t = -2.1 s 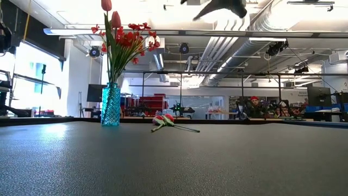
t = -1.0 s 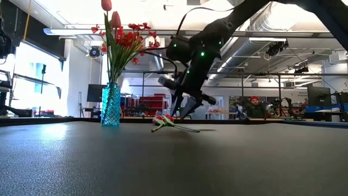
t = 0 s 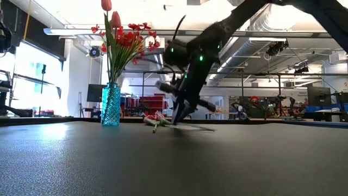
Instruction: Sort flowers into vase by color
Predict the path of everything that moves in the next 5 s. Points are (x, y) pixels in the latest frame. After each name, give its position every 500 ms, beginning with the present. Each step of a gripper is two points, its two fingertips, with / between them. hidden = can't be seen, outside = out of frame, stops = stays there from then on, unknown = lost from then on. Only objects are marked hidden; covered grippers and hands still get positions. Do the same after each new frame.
red tulip: (174, 124) (179, 59) (182, 21) hidden hidden hidden hidden hidden hidden hidden hidden
right gripper: (172, 124)/(175, 125) (176, 66)/(179, 67) (178, 32)/(182, 33) outside outside outside outside outside (167, 3)/(169, 5) stops

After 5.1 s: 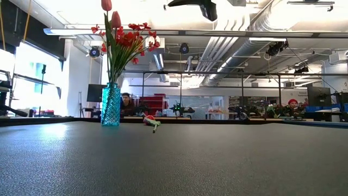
right gripper: (167, 4)/(169, 7) (167, 4)/(169, 7) (167, 4)/(169, 7) (167, 4)/(169, 6) (168, 5)/(169, 7) (143, 8)/(144, 11) (136, 9)/(140, 17) (136, 10)/(143, 24) outside outside outside

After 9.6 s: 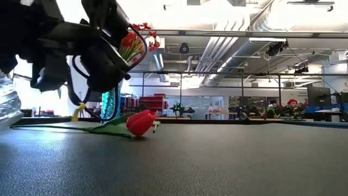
clear glass vase: (8, 100) (14, 97) (18, 96) (16, 99) (16, 97) (19, 92) (20, 93) (20, 96) (20, 94) (57, 76) (91, 64)
white flower bouquet: hidden hidden hidden hidden hidden hidden hidden hidden hidden (29, 13) (65, 7)
left gripper: outside outside outside outside outside outside outside outside outside (43, 15)/(22, 30) (88, 3)/(52, 20)

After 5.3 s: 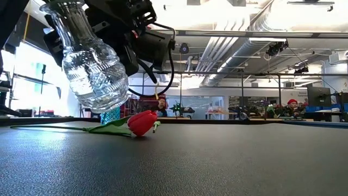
clear glass vase: (89, 61) (93, 80) (104, 89) (157, 102) (172, 113) stops
white flower bouquet: (63, 5) (51, 15) (45, 20) (50, 65) (56, 110) (54, 119) stops
left gripper: (84, 1)/(48, 16) (84, 14)/(48, 36) (92, 24)/(57, 50) (133, 74)/(116, 90) (148, 109)/(134, 110) (141, 95)/(129, 93) (136, 48)/(124, 44) (97, 19)/(91, 16) (71, 7)/(67, 5) (71, 6)/(68, 5) (74, 4)/(71, 3)
right gripper: outside outside outside outside outside outside outside (170, 32)/(174, 35) (142, 77)/(147, 79) (141, 112)/(152, 113) (137, 119)/(147, 122)

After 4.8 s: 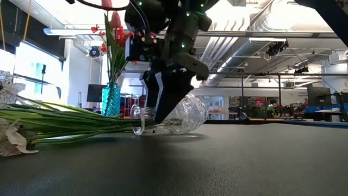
clear glass vase: (172, 115) (166, 113) (147, 93) (117, 33) (97, 4) (71, 15) (46, 26) (32, 49) (27, 80) (21, 91) (19, 93)
white flower bouquet: (53, 119) (50, 118) (38, 93) (35, 14) hidden hidden hidden hidden (16, 21) (9, 16) (4, 10)
right gripper: (144, 121)/(157, 124) (127, 117)/(132, 119) (104, 85)/(107, 89) (90, 10)/(86, 14) outside outside outside outside (4, 40)/(0, 44) outside outside

